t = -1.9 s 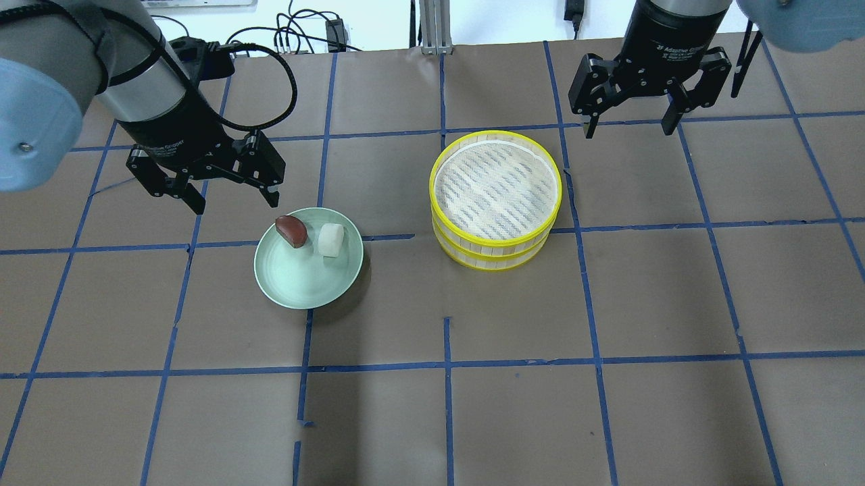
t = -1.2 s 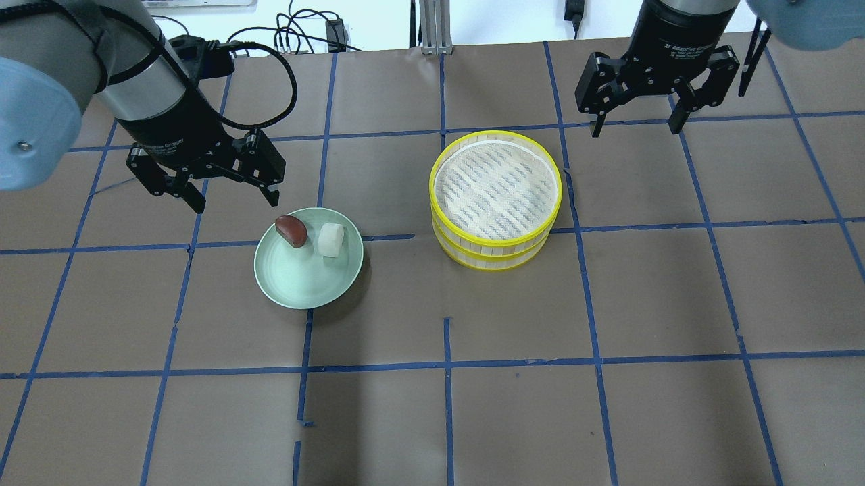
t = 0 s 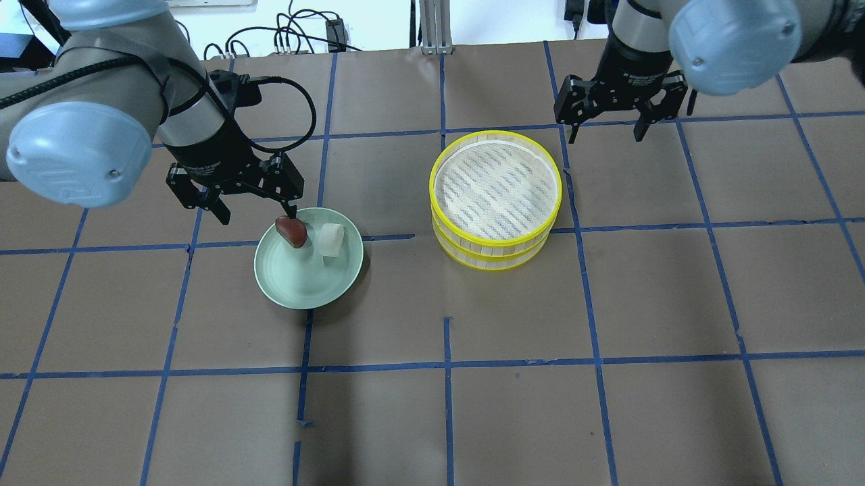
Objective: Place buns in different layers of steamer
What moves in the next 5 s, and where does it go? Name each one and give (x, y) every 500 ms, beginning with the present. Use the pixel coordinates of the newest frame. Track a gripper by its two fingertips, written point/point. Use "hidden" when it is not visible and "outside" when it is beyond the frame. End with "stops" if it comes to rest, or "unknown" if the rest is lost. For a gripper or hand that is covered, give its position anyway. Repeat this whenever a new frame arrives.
white bun: (331, 240) (331, 240) (331, 240) (331, 240) (331, 238) (353, 222) (410, 195) (461, 180) (460, 205) stops
yellow-rimmed steamer tray: (495, 193) (495, 193) (495, 193) (500, 191) (533, 185) (615, 183) (679, 194) (715, 200) (717, 199) (698, 187) (595, 179)
robot's left gripper: (231, 220)/(292, 214) (263, 228)/(316, 223) (292, 243)/(339, 235) (306, 246)/(349, 238) (322, 247)/(342, 243) (332, 219)/(335, 218) (386, 189)/(389, 188) (467, 178)/(470, 176) (470, 186)/(488, 173) (414, 175)/(459, 154) (308, 173)/(357, 164)
robot's right gripper: (572, 139)/(634, 137) (534, 163)/(588, 162) (535, 188)/(576, 188) (556, 192)/(561, 192) (593, 181)/(599, 181) (701, 169)/(706, 168) (773, 182)/(778, 181) (773, 186)/(778, 185) (775, 185)/(780, 184) (762, 174)/(767, 173) (660, 170)/(665, 169)

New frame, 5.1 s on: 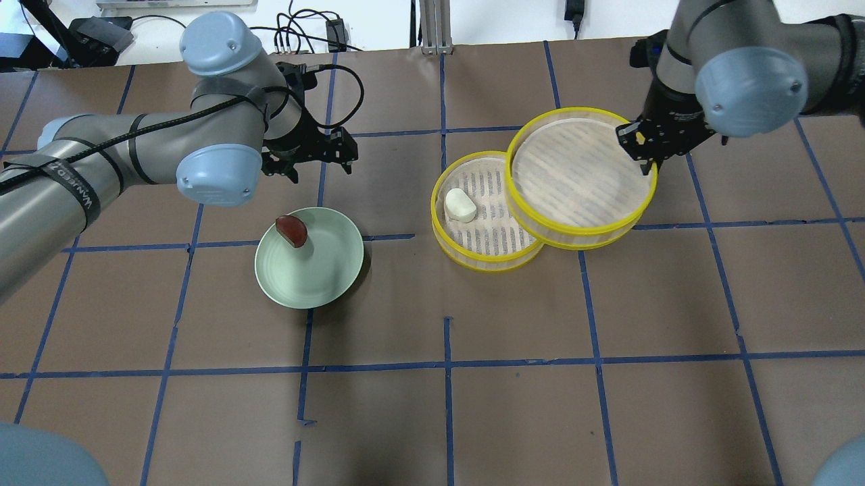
reddish-brown bun: (291, 231) (291, 231) (291, 231) (296, 226) (317, 206) (338, 186) (370, 170) (412, 157) (451, 147) (451, 193) (451, 194)
yellow-rimmed steamer tray: (581, 178) (523, 183) (489, 192) (487, 195) (490, 194) stops
robot's left gripper: (300, 179)/(348, 170) (268, 224)/(315, 217) (265, 224)/(310, 219) (272, 223)/(311, 218) (283, 207)/(294, 206) (307, 175)/(313, 174) (370, 164)/(375, 161) (413, 150)/(418, 146) (455, 141)/(459, 135) (454, 157)/(483, 123) (398, 145)/(449, 124)
robot's right gripper: (646, 171)/(651, 170) (567, 188)/(573, 188) (552, 197)/(557, 197) (552, 199)/(557, 199) (557, 197)/(562, 197) (557, 195)/(562, 195) (556, 196)/(561, 196) (554, 198)/(564, 198) (572, 173)/(626, 172) (615, 148)/(687, 143) (592, 160)/(667, 152)

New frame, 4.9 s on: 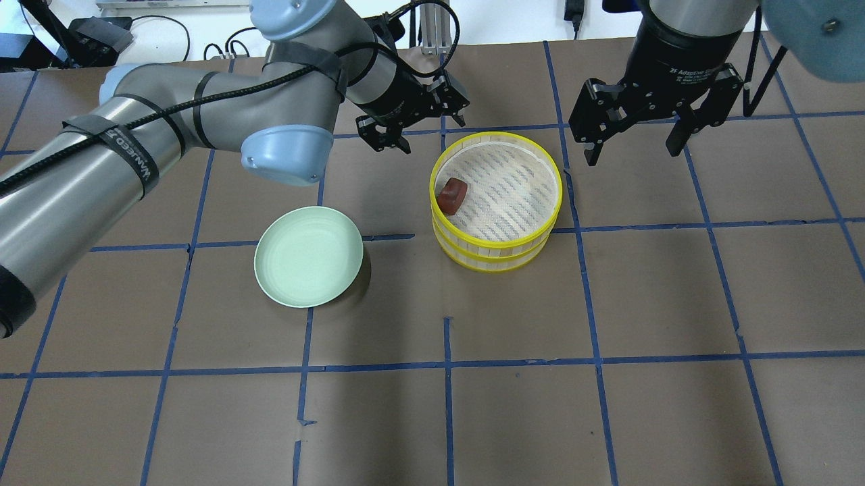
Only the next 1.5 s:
robot's left gripper: (409, 147)/(458, 122) (296, 151)/(352, 135) (209, 202)/(277, 188) (177, 197)/(249, 189)

